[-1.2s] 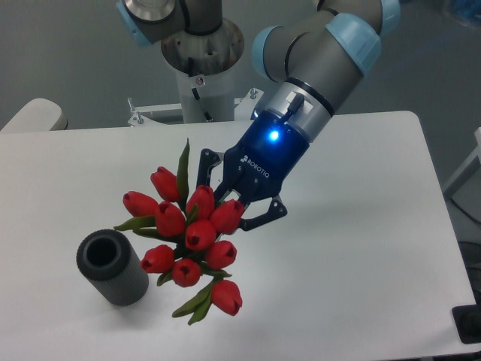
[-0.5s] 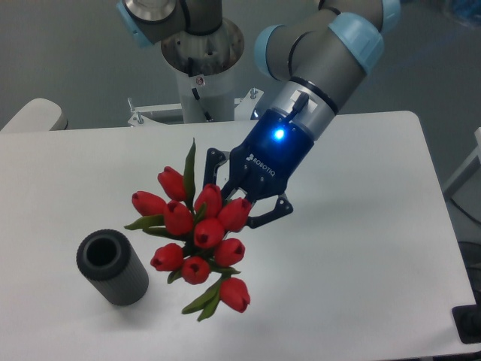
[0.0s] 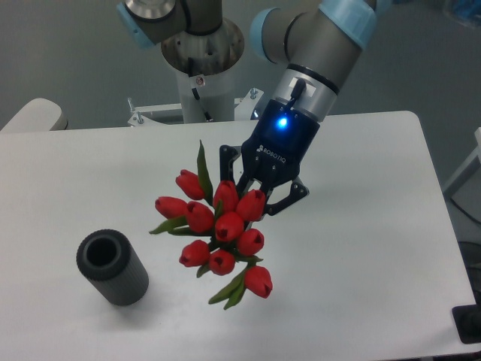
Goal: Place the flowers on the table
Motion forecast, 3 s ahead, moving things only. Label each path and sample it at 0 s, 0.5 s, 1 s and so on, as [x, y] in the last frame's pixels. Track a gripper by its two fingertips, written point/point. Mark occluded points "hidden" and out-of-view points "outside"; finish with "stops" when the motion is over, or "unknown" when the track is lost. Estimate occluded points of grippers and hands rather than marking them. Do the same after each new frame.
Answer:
red tulip bouquet: [220, 231] [238, 242] [249, 249] [258, 255] [262, 265] stops
gripper: [238, 233]/[221, 223] [263, 236]/[248, 229] [275, 233]/[262, 228] [278, 242]/[267, 236] [289, 252]/[260, 232] [290, 272]/[255, 248] [255, 275]/[218, 243]

